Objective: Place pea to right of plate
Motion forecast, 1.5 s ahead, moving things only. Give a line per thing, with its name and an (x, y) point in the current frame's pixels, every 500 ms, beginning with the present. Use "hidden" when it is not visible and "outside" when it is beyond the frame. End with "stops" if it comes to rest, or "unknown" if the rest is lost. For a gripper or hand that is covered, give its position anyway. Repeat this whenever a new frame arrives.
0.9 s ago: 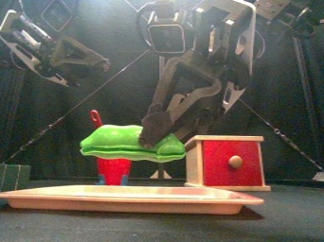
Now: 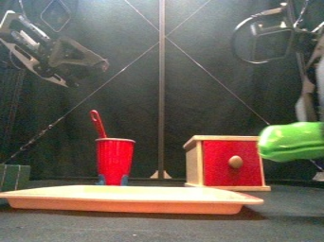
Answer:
green toy pea pod: (301, 141) (320, 177) (319, 194) (319, 194)

